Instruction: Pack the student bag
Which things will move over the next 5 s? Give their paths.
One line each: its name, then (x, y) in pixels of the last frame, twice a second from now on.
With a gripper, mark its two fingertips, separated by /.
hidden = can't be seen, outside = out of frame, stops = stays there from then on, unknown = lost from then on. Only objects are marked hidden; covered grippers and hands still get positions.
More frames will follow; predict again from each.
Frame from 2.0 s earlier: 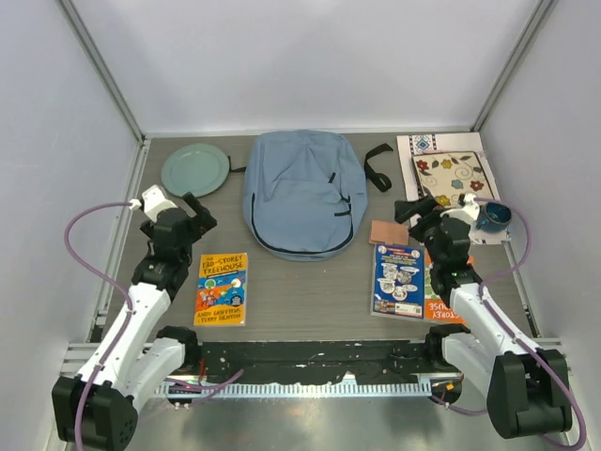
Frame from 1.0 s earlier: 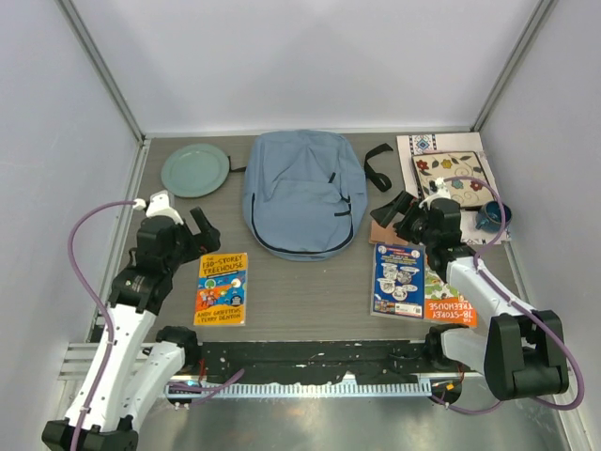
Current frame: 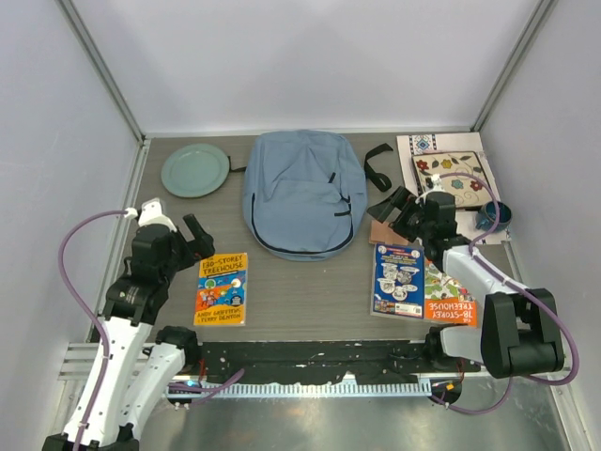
blue backpack: (304, 195) (304, 195) (304, 195) (296, 198) (293, 201) stops
yellow Treehouse book: (222, 289) (222, 289) (222, 289) (222, 289) (222, 289) (222, 289) (216, 288) (206, 287) (198, 287) (195, 288) (190, 287)
robot's left gripper: (179, 250)/(211, 237) (180, 250)/(213, 238) (189, 251)/(220, 241) (211, 243)/(237, 233) (235, 232)/(260, 222) (270, 281)/(299, 271) (245, 293)/(275, 281) (231, 291)/(262, 280) (219, 292)/(251, 280) (226, 291)/(257, 281) (218, 289)/(249, 277)
robot's right gripper: (370, 210)/(390, 224) (361, 215)/(381, 227) (341, 221)/(361, 232) (340, 230)/(342, 232) (349, 209)/(373, 220) (362, 198)/(387, 211) (361, 213)/(385, 225) (357, 218)/(382, 230) (346, 218)/(368, 229) (342, 214)/(363, 225) (338, 207)/(357, 220)

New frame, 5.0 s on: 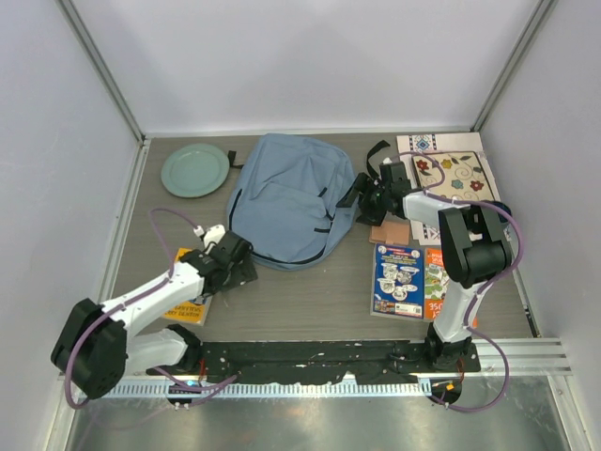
blue backpack: (293, 202) (293, 202) (291, 202) (300, 217) (304, 223) (306, 228) (307, 231) (309, 231) (310, 230) (316, 220) (315, 216)
robot's left gripper: (218, 287)/(249, 275) (229, 269)/(259, 255) (247, 260)/(275, 246) (298, 242)/(322, 226) (316, 265)/(334, 248) (322, 275)/(337, 258) (322, 277)/(330, 268) (326, 276)/(334, 266) (331, 272)/(331, 271) (329, 265)/(329, 265) (318, 264)/(318, 264)
robot's right gripper: (338, 206)/(357, 220) (335, 201)/(353, 214) (342, 208)/(343, 209) (348, 217)/(349, 217) (355, 233)/(356, 233) (352, 237)/(352, 237) (353, 240)/(354, 240) (353, 240)/(353, 240) (352, 240)/(353, 239) (357, 231)/(357, 231) (360, 218)/(361, 218)

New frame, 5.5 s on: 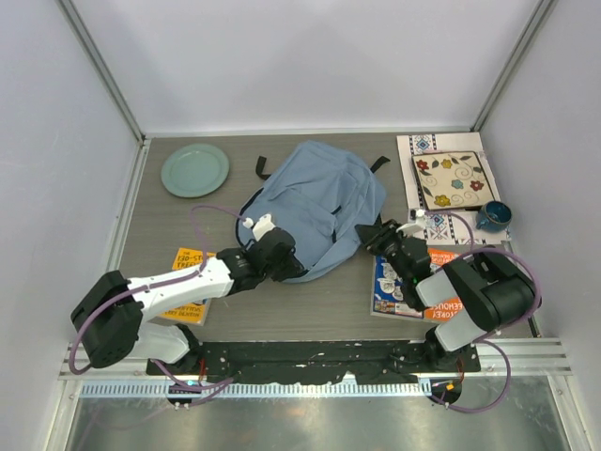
robot's left gripper: (301, 267)/(302, 267) (301, 265)/(301, 265) (303, 262)/(303, 262) (306, 260)/(307, 260) (308, 262)/(309, 262) (293, 265)/(293, 265) (268, 270)/(269, 269) (293, 264)/(311, 256) stops
robot's right gripper: (358, 225)/(361, 227) (354, 213)/(368, 221) (349, 241)/(362, 252) (329, 254)/(343, 265) (327, 257)/(328, 259) (330, 257)/(330, 257) (338, 253)/(338, 254) stops

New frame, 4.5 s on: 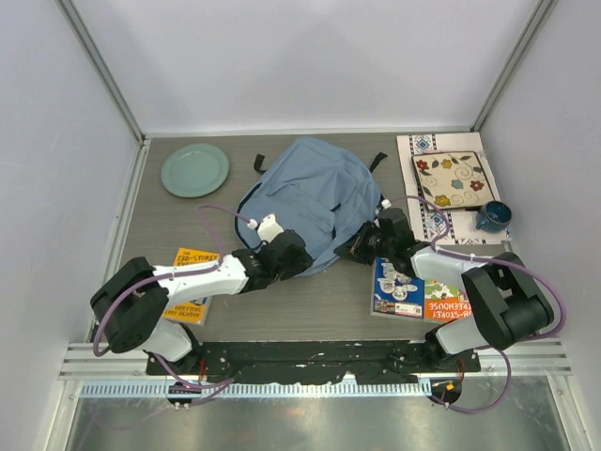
robot's left gripper: (296, 265)/(310, 257) (297, 265)/(310, 257) (302, 264)/(302, 264) (298, 261)/(298, 261) (283, 263)/(284, 263) (280, 266)/(281, 266) (296, 263)/(296, 263) (306, 266)/(306, 265) (286, 264)/(287, 264) (261, 275)/(262, 275) (289, 261)/(311, 251)
robot's right gripper: (336, 251)/(336, 252) (336, 254)/(336, 255) (335, 254)/(335, 254) (334, 255)/(335, 255) (332, 250)/(332, 250) (328, 234)/(339, 242) (329, 256)/(341, 270) (320, 251)/(326, 260) (325, 251)/(325, 251) (333, 239)/(334, 239) (331, 248)/(332, 249)

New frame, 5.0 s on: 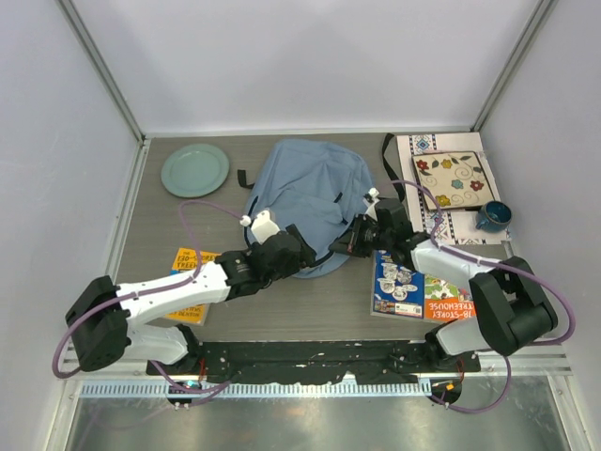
robot's left gripper: (292, 262)/(313, 251) (295, 268)/(313, 257) (302, 273)/(308, 269) (310, 272)/(314, 270) (312, 273)/(312, 273) (299, 274)/(300, 274) (302, 275)/(302, 275) (287, 269)/(287, 269) (279, 269)/(279, 269) (288, 276)/(289, 276) (312, 269)/(313, 269)
robot's right gripper: (331, 248)/(332, 249) (327, 254)/(328, 254) (328, 258)/(329, 258) (329, 259)/(329, 259) (329, 259)/(329, 259) (328, 258)/(329, 259) (329, 258)/(330, 258) (330, 252)/(330, 252) (329, 250)/(330, 250) (332, 252)/(347, 258) (337, 253)/(351, 267)

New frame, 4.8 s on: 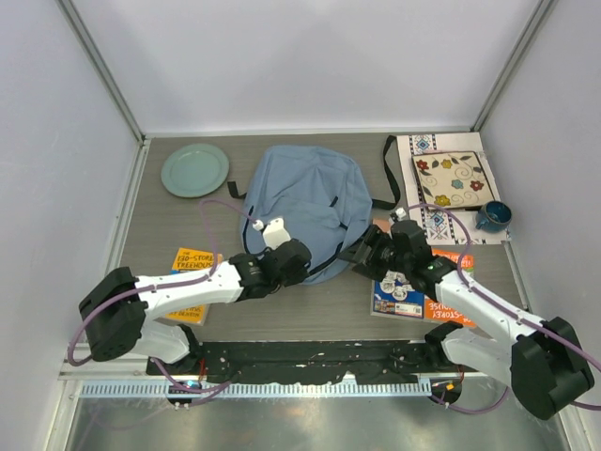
blue backpack: (305, 213) (307, 213) (309, 212) (300, 212) (289, 212) (289, 212) stops
robot's left gripper: (304, 269)/(305, 269) (316, 270)/(317, 270) (302, 267)/(303, 267) (261, 262)/(261, 262) (280, 273)/(281, 273) (288, 267)/(289, 267) (287, 267)/(288, 266) (250, 252)/(250, 252) (233, 248)/(248, 243) (222, 242)/(253, 229) (207, 244)/(239, 229)
robot's right gripper: (339, 256)/(353, 268) (332, 256)/(344, 268) (342, 256)/(342, 257) (345, 254)/(346, 255) (342, 233)/(360, 243) (333, 256)/(349, 271) (329, 263)/(330, 264) (332, 263)/(333, 265) (328, 264)/(336, 272) (358, 232)/(380, 244) (348, 243)/(370, 252)

